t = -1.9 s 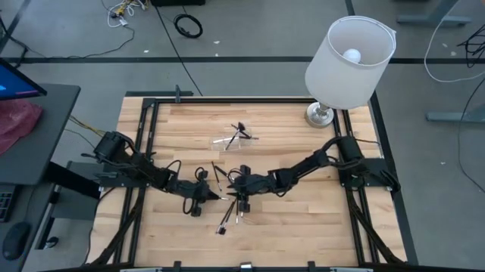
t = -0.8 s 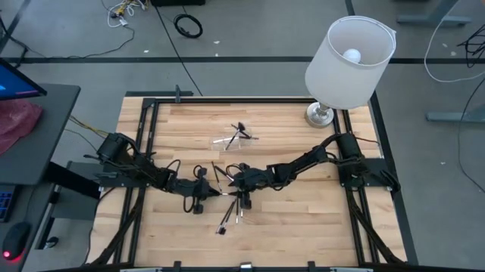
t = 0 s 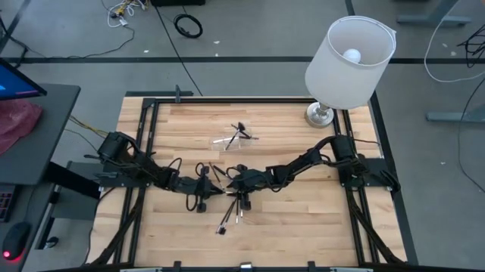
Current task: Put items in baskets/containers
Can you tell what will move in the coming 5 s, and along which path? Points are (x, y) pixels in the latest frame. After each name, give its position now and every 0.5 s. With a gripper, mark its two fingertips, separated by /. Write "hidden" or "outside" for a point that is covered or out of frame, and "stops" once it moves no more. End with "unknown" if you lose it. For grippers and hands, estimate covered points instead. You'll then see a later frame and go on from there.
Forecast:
small thin makeup brush: (227, 193) (227, 190) (228, 188) (229, 187) hidden hidden hidden hidden hidden (219, 143) (219, 143)
robot's left gripper: (222, 192)/(222, 192) (223, 190)/(223, 191) (225, 187)/(225, 191) (220, 172)/(220, 177) (214, 165)/(214, 169) (213, 167)/(213, 171) (211, 175)/(211, 178) stops
robot's right gripper: (227, 196)/(227, 188) (227, 192)/(227, 191) (226, 192)/(226, 191) (232, 181)/(232, 180) (241, 141)/(241, 140) (240, 135)/(239, 134) (235, 127)/(234, 127) (229, 125)/(228, 125) (229, 131)/(228, 131) (229, 131)/(225, 129) (221, 147)/(219, 144)

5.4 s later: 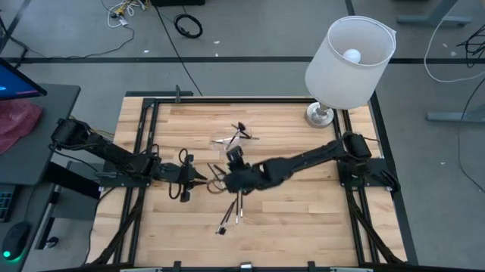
slim black makeup brush: (242, 201) (242, 201) (242, 201) (242, 201) (242, 201) (246, 193) (250, 185) (251, 181) stops
robot's right gripper: (229, 167)/(228, 164) (238, 196)/(238, 188) (239, 201)/(242, 196) (239, 198)/(242, 192) (240, 197)/(243, 192) (242, 193)/(243, 187) (261, 196)/(262, 189) (281, 165)/(282, 159) (271, 173)/(270, 167) (256, 180)/(255, 175) (256, 181)/(255, 176)

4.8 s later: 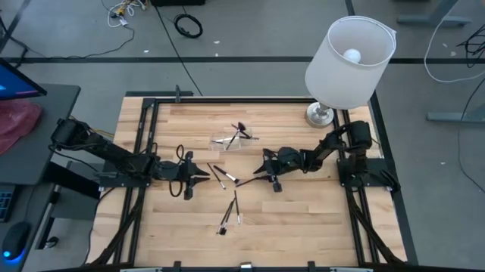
slim black makeup brush: (251, 181) (250, 179) (247, 177) (243, 175) (240, 175) (237, 173) (235, 174) (229, 158) (216, 146) stops
robot's left gripper: (210, 175)/(210, 178) (214, 174)/(214, 177) (224, 172)/(224, 176) (237, 166)/(237, 175) (238, 169)/(238, 178) (238, 173)/(239, 174) (239, 174)/(239, 174) (235, 162)/(235, 163) (216, 146)/(216, 147) (215, 149)/(215, 150) (215, 150)/(215, 151)
robot's right gripper: (255, 180)/(253, 174) (256, 179)/(255, 176) (253, 178)/(253, 177) (248, 174)/(248, 174) (241, 174)/(241, 174) (241, 173)/(241, 173) (238, 169)/(238, 165) (242, 157)/(241, 147) (235, 162)/(235, 152) (222, 145)/(223, 137) (214, 146)/(215, 139)

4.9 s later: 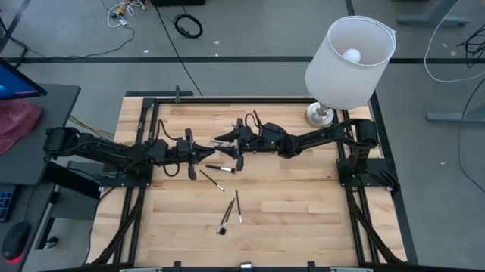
slim black makeup brush: (214, 149) (214, 148) (214, 147) (218, 139) (221, 138) (224, 140) stops
robot's left gripper: (215, 150)/(215, 151) (215, 150)/(215, 151) (215, 148)/(215, 154) (212, 141)/(215, 150) (212, 141)/(215, 150) (212, 142)/(215, 151) (211, 165)/(210, 174) (206, 175)/(205, 184) stops
robot's right gripper: (214, 147)/(215, 139) (214, 144)/(214, 143) (215, 146)/(215, 145) (218, 136)/(218, 135) (222, 130)/(223, 130) (221, 136)/(223, 133) (216, 143)/(218, 136) (222, 181)/(223, 174) (221, 184)/(223, 177) (234, 203)/(236, 197) (238, 205)/(241, 199)

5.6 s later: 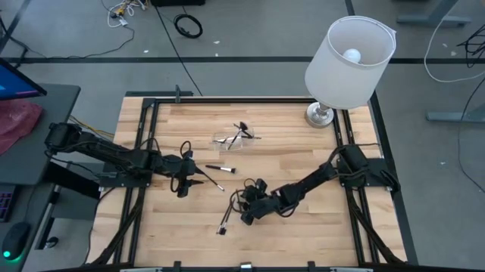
slim black and silver makeup brush: (239, 206) (242, 204) (249, 196) (259, 188) (263, 185) (262, 186) (262, 186) (262, 186) (262, 186) (262, 185) (258, 185)
robot's right gripper: (237, 202)/(240, 196) (243, 197)/(245, 191) (242, 193)/(244, 186) (262, 188)/(265, 180) (291, 166)/(297, 160) (273, 184)/(275, 177) (262, 189)/(265, 182) (261, 190)/(264, 183) (263, 190)/(265, 183) (262, 189)/(266, 183) (260, 184)/(261, 183)

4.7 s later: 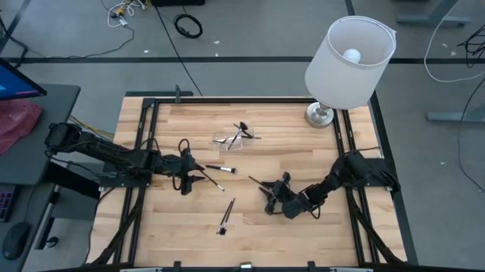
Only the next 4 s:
slim black and silver makeup brush: (262, 185) (255, 184) (238, 187) (229, 188) (228, 187) (228, 187) (228, 185) (227, 175) (226, 165)
robot's left gripper: (204, 170)/(205, 178) (214, 178)/(211, 187) (233, 185)/(231, 193) (227, 183)/(226, 191) (227, 180)/(227, 188) (227, 186)/(227, 188) (228, 187)/(227, 188) (232, 178)/(232, 179) (222, 159)/(223, 159)
robot's right gripper: (261, 188)/(264, 184) (255, 185)/(256, 184) (233, 188)/(234, 188) (226, 189)/(227, 189) (226, 188)/(226, 187) (227, 187)/(227, 187) (227, 188)/(227, 185) (230, 180)/(231, 172) (233, 179)/(235, 171)

